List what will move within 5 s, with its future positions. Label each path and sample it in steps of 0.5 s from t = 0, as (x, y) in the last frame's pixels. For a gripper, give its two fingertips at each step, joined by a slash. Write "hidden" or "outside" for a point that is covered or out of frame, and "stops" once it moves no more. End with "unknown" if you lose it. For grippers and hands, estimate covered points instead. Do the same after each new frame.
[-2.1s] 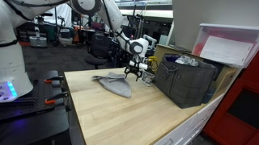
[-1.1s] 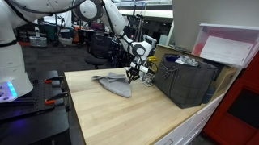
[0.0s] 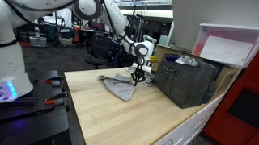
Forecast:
grey towel: (120, 86) (132, 92) (134, 93) (134, 93) (134, 93) (134, 93) (134, 93) (134, 93) (133, 93) (134, 90) (136, 82)
gripper: (135, 86)/(135, 86) (149, 86)/(148, 86) (153, 81)/(146, 80) (142, 78)/(134, 73) (138, 86)/(131, 80) (138, 87)/(131, 81) (139, 90)/(133, 84) (138, 88)/(134, 82) (137, 87)/(136, 85) (138, 77)/(138, 77) (133, 61)/(132, 61)

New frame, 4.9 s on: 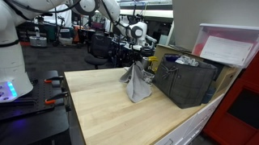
grey towel: (136, 83) (133, 81) (133, 81) (133, 81) (133, 81) (133, 82) (133, 82) (133, 81) (133, 82) (131, 86) (129, 91)
gripper: (135, 65)/(134, 64) (131, 55)/(127, 54) (137, 57)/(128, 55) (132, 72)/(123, 68) (131, 85)/(121, 80) (132, 90)/(122, 85) (135, 86)/(125, 83) (127, 88)/(123, 87) (126, 90)/(126, 89) (124, 95)/(124, 95) (126, 99)/(122, 98)

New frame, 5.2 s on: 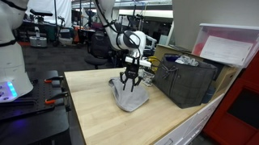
gripper: (131, 92)/(124, 91) (129, 72)/(118, 70) (118, 73)/(107, 70) (113, 80)/(103, 76) (114, 83)/(105, 79) (115, 84)/(106, 81) (114, 85)/(105, 81) (112, 85)/(102, 81) (107, 85)/(97, 80) (111, 78)/(101, 73) (107, 79)/(97, 73)

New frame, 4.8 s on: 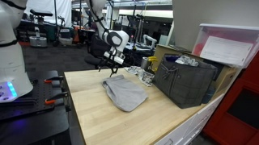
gripper: (110, 77)/(100, 72) (103, 82)/(93, 76) (102, 84)/(93, 78) (105, 83)/(95, 78) (103, 84)/(94, 80) (100, 83)/(97, 82) (101, 81)/(101, 81) (101, 72)/(101, 72) (106, 65)/(101, 63) (116, 62)/(105, 58) (125, 65)/(115, 61)

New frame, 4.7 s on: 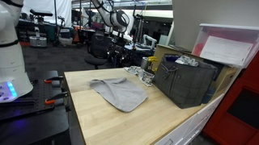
gripper: (120, 62)/(109, 58) (126, 67)/(116, 63) (127, 74)/(118, 70) (128, 77)/(119, 73) (129, 77)/(120, 74) (127, 78)/(120, 75) (125, 78)/(122, 76) (127, 78)/(120, 75) (130, 77)/(121, 74) (130, 79)/(121, 76) (128, 83)/(120, 80)

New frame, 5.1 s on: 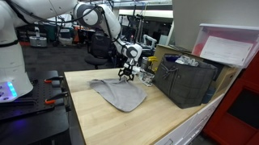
gripper: (126, 83)/(120, 81) (126, 82)/(118, 79) (126, 80)/(118, 77) (120, 79)/(112, 75) (119, 79)/(111, 74) (113, 78)/(105, 73) (111, 75)/(104, 71) (111, 68)/(104, 64) (119, 76)/(111, 73) (117, 78)/(109, 75) (116, 77)/(109, 74)

